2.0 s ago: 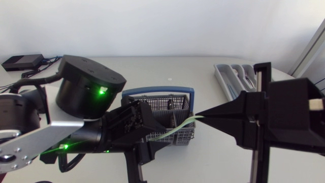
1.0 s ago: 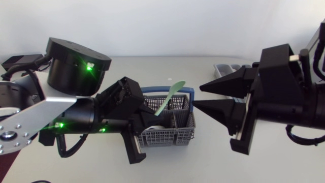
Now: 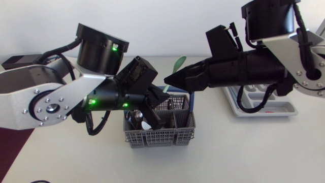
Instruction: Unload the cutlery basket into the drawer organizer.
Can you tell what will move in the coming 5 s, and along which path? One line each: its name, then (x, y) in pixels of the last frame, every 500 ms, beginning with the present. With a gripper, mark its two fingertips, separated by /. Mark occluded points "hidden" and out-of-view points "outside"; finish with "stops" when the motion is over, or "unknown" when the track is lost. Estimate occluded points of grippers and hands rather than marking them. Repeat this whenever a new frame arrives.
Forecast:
green plastic spoon: (173, 76) (172, 75) (173, 76) (194, 84) (231, 87) (264, 89) (278, 96) (278, 101) (274, 107) (271, 111) (271, 111)
robot's left gripper: (170, 97)/(170, 98) (170, 96)/(170, 97) (167, 92)/(172, 99) (153, 80)/(164, 92) (137, 75)/(149, 89) (131, 84)/(143, 99) (131, 87)/(143, 102) (132, 89)/(144, 105) (134, 90)/(146, 107) (134, 95)/(145, 112) (124, 106)/(134, 124)
robot's right gripper: (163, 81)/(172, 78) (162, 78)/(165, 78) (163, 76)/(164, 76) (174, 81)/(175, 81) (228, 85)/(229, 84) (262, 90)/(262, 90) (274, 100)/(274, 100) (276, 105)/(275, 105) (272, 112)/(271, 108) (277, 87)/(278, 78) (243, 97)/(247, 87)

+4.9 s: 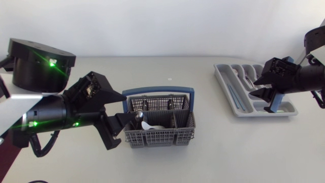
white plastic spoon: (155, 127) (155, 127) (155, 127) (155, 127) (155, 127) (155, 127) (154, 126) (156, 116) (164, 114) (178, 123) (182, 128)
robot's left gripper: (125, 100)/(136, 118) (123, 104)/(133, 122) (111, 99)/(122, 115) (106, 98)/(118, 113) (103, 100)/(115, 113) (107, 109)/(117, 123) (107, 110)/(118, 124) (109, 110)/(120, 125) (110, 110)/(120, 125) (114, 113)/(123, 128) (115, 113)/(124, 129)
robot's right gripper: (247, 96)/(252, 86) (216, 107)/(223, 98) (172, 108)/(181, 101) (149, 118)/(159, 110) (138, 127)/(148, 119) (141, 130)/(149, 123) (146, 125)/(149, 123) (154, 119)/(155, 118) (175, 91)/(177, 91) (238, 86)/(239, 86) (213, 111)/(216, 110)

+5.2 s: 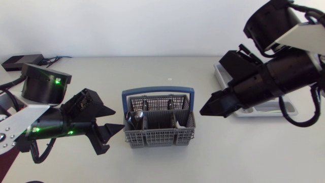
white plastic spoon: (182, 129) (182, 129) hidden hidden hidden hidden (210, 100) (258, 95) (278, 97) (280, 103) (274, 107)
robot's left gripper: (115, 113)/(124, 129) (115, 113)/(124, 129) (115, 112)/(125, 127) (116, 111)/(125, 126) (116, 111)/(126, 126) (116, 111)/(126, 127) (118, 113)/(128, 128) (118, 113)/(128, 128) (119, 113)/(128, 129) (121, 115)/(131, 131) (123, 115)/(133, 131)
robot's right gripper: (200, 115)/(205, 113) (180, 126)/(186, 122) (176, 129)/(182, 126) (174, 127)/(179, 125) (178, 122)/(179, 121) (184, 119)/(184, 119) (218, 93)/(218, 93) (276, 87)/(276, 87) (278, 96)/(279, 96) (277, 102)/(277, 102) (267, 101)/(273, 100)

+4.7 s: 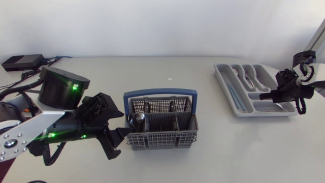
white plastic spoon: (276, 103) (272, 110) (272, 110) (272, 110) hidden hidden hidden (272, 110) hidden hidden hidden
gray cutlery basket with blue handle: (161, 121) (161, 121) (161, 121) (161, 121) (163, 120) (165, 120) (166, 119) (166, 119) (164, 115) (162, 112) (161, 111)
metal spoon: (136, 128) (136, 128) (136, 128) (136, 128) (138, 127) (140, 126) (141, 126) (141, 126) (139, 118) (138, 112) (138, 110)
metal spoon: (140, 125) (140, 125) (140, 125) (140, 125) (142, 124) (143, 123) (145, 123) (145, 123) (143, 117) (142, 112) (142, 110)
robot's left gripper: (123, 116)/(133, 132) (123, 115)/(132, 131) (121, 111)/(131, 127) (116, 106)/(127, 121) (123, 105)/(132, 117) (130, 102)/(135, 110) (122, 105)/(127, 113) (131, 142)/(133, 150) (137, 137)/(139, 144) (129, 123)/(131, 129) (124, 102)/(129, 111)
robot's right gripper: (272, 102)/(273, 102) (263, 98)/(273, 97) (263, 90)/(280, 87) (230, 92)/(247, 81) (219, 108)/(237, 93) (221, 116)/(238, 101) (218, 119)/(234, 104) (209, 142)/(220, 124) (199, 134)/(210, 119) (191, 142)/(201, 126) (199, 140)/(211, 122)

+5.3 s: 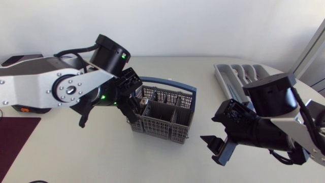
metal spoon: (138, 110) hidden hidden hidden hidden hidden (135, 101) (133, 92) (131, 76) (141, 82) (141, 82)
robot's left gripper: (129, 93)/(136, 102) (130, 97)/(137, 106) (131, 97)/(137, 105) (133, 98)/(137, 103) (138, 97)/(138, 98) (137, 97)/(137, 97) (127, 101)/(127, 101) (115, 70)/(115, 70) (112, 59)/(112, 59) (131, 72)/(131, 72) (131, 72)/(131, 72)
robot's right gripper: (201, 139)/(213, 121) (201, 141)/(213, 123) (201, 142)/(213, 124) (201, 142)/(213, 123) (201, 141)/(214, 123) (202, 143)/(215, 125) (202, 143)/(215, 125) (204, 138)/(217, 119) (201, 116)/(218, 94) (164, 102)/(183, 80) (141, 95)/(158, 75)

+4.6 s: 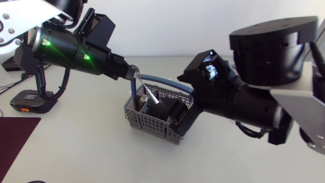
metal spoon: (143, 84) (140, 82) (139, 79) (140, 79) (140, 79) (140, 81) (149, 86) (188, 93) (235, 103) (258, 106) (270, 101)
robot's left gripper: (131, 72)/(131, 72) (130, 71)/(130, 71) (127, 70)/(128, 70) (128, 70)/(128, 70) (128, 71)/(128, 71) (127, 71)/(129, 72) (115, 53)/(130, 56) (102, 48)/(117, 52) (109, 70)/(124, 76) (112, 75)/(126, 82) (113, 79)/(128, 86)
robot's right gripper: (159, 100)/(178, 79) (139, 93)/(155, 74) (136, 87)/(145, 76) (136, 86)/(142, 79) (137, 83)/(139, 81) (139, 80)/(139, 80) (145, 89)/(146, 89) (189, 95)/(189, 95) (233, 105)/(233, 105) (254, 102)/(254, 102) (266, 103)/(266, 103)

